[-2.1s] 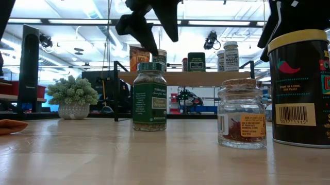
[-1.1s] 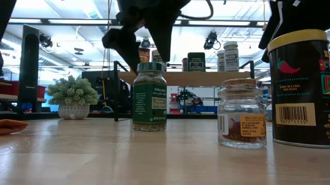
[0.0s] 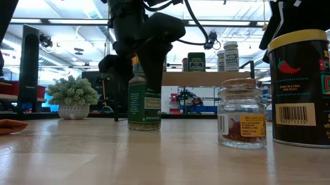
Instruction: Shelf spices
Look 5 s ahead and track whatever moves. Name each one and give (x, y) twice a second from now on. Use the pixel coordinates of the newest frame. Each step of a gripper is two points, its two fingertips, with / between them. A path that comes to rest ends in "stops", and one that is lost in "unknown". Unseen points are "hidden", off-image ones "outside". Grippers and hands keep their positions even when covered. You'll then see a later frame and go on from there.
green oregano jar: (145, 97) (147, 93) (147, 52) (150, 41) (151, 52) (148, 57) (147, 57) (147, 57) (145, 57) stops
robot's left gripper: (138, 100)/(158, 92) (141, 100)/(153, 95) (143, 56)/(147, 50) (149, 38)/(151, 33) (145, 59)/(145, 56) (145, 63)/(146, 60) (143, 63)/(144, 59) (147, 51)/(149, 47) (147, 44)/(149, 40) (139, 22)/(142, 15) (141, 8)/outside
robot's right gripper: (267, 62)/(262, 50) (267, 62)/(262, 50) (267, 62)/(262, 49) (263, 64)/(259, 51) (249, 68)/(250, 55) (244, 69)/(244, 54) stops

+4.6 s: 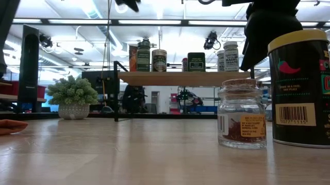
black spice can with yellow lid: (303, 88) (303, 88) (303, 88) (303, 88) (303, 88) (303, 88) (303, 88) (303, 88) (303, 88) (303, 88) (281, 69)
robot's left gripper: (137, 14)/(139, 6) (144, 11)/outside (138, 50)/(136, 35) (125, 50)/(120, 31) (125, 49)/(119, 30) (124, 50)/(118, 29) stops
robot's right gripper: (244, 70)/(245, 55) (244, 70)/(245, 55) (254, 38)/(250, 33) outside outside/(288, 20) outside/(318, 50) outside/(317, 42) outside/(269, 27) outside/(262, 45) outside/(262, 76) outside/(276, 90)

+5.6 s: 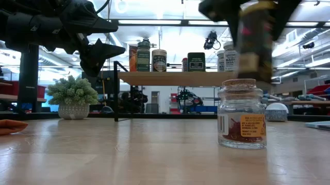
black spice can with yellow lid: (256, 45) (199, 29) (180, 40) (174, 52) (173, 53) (173, 55) stops
robot's right gripper: (275, 43)/(240, 51) (199, 19)/(188, 25) (180, 32)/(175, 35) (174, 51)/(170, 53) (171, 51)/(169, 53) (167, 50)/(165, 51) (164, 49)/(163, 49) (164, 48)/(162, 48) (172, 30)/(170, 32) (200, 10)/(198, 19) (213, 35)/(214, 44)

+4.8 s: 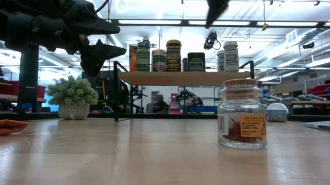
robot's left gripper: (125, 50)/(119, 30) (125, 50)/(119, 30) (125, 51)/(119, 31) (124, 54)/(119, 34) (124, 54)/(119, 34) (123, 57)/(118, 38) (125, 60)/(122, 45) (131, 66)/(130, 55) (143, 73)/(142, 63) (152, 102)/(150, 93) (155, 100)/(155, 99)
robot's right gripper: (207, 21)/(205, 28) (193, 28)/(196, 41) (176, 50)/(176, 50) (173, 61)/(173, 61) (171, 64)/(171, 64) (172, 43)/(172, 43) (212, 50)/(212, 50) (257, 82)/(257, 82) (268, 80)/(268, 80) (279, 102)/(279, 102) (282, 103)/(282, 103)

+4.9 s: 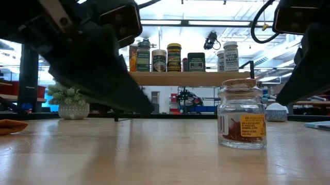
glass saffron jar with cork lid: (242, 114) (242, 114) (242, 114) (242, 114) (242, 114) (242, 114) (242, 114) (242, 114) (242, 114) (247, 114) (249, 114)
robot's left gripper: (152, 105)/(151, 104) (166, 83)/(166, 83) (195, 115)/(195, 115) (202, 105)/(202, 105) (202, 105)/(202, 105) (201, 113)/(201, 113) (212, 124)/(212, 124) (216, 121)/(216, 121) (219, 122)/(219, 122) (216, 120)/(216, 120) (217, 123)/(217, 123)
robot's right gripper: (282, 103)/(282, 103) (280, 102)/(280, 102) (279, 100)/(279, 100) (267, 100)/(267, 100) (257, 98)/(257, 98) (263, 130)/(263, 130) (257, 123)/(257, 123) (276, 119)/(276, 119) (266, 130)/(266, 130) (284, 122)/(284, 122) (291, 137)/(291, 137)

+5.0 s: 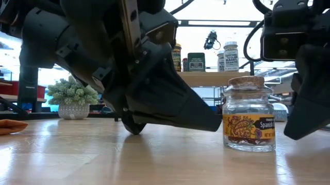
robot's left gripper: (217, 123)/(217, 123) (223, 113)/(223, 113) (224, 114)/(224, 114) (218, 125)/(218, 125) (173, 116)/(173, 116) (117, 53)/(117, 53) (118, 49)/(118, 49) (118, 49)/(118, 49) (118, 49)/(118, 49) (118, 50)/(118, 50) (118, 55)/(118, 55)
robot's right gripper: (291, 137)/(291, 137) (269, 126)/(269, 126) (280, 127)/(280, 127) (321, 141)/(321, 141) outside (315, 34)/(315, 34) (237, 28)/(237, 31) (220, 4)/(215, 24) outside/(209, 30) outside/(215, 28) (228, 44)/(214, 67)

